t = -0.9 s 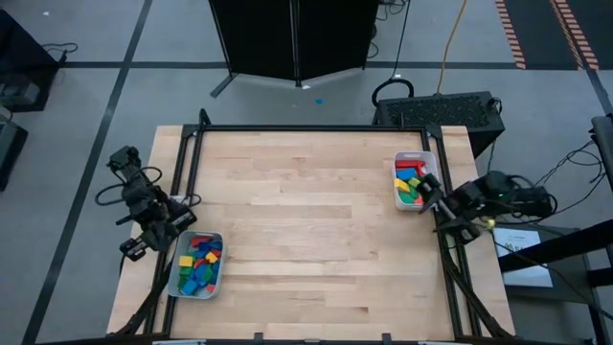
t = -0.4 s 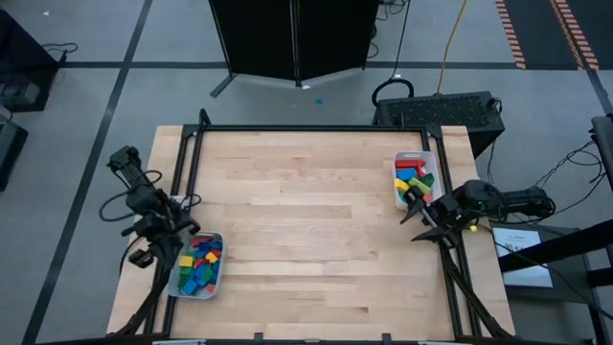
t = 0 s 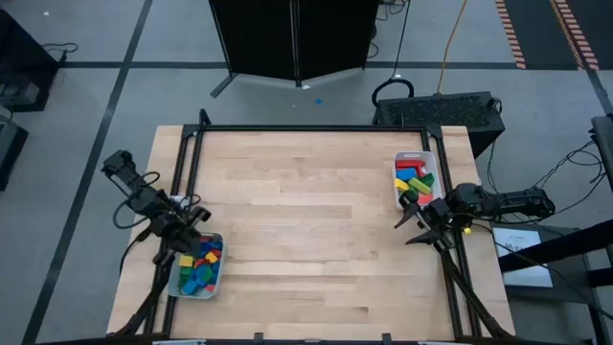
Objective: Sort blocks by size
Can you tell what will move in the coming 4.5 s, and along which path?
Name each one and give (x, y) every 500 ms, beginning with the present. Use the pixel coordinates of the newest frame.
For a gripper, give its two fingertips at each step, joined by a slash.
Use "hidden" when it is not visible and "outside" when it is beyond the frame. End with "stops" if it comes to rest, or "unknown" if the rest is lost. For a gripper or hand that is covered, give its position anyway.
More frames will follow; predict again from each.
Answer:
robot's left gripper: (199, 260)/(199, 260) (229, 222)/(229, 222) (234, 213)/(234, 213) stops
robot's right gripper: (406, 242)/(396, 228) (405, 244)/(394, 230) (394, 226)/(388, 211) (391, 218)/(386, 203) (387, 207)/(385, 192) stops

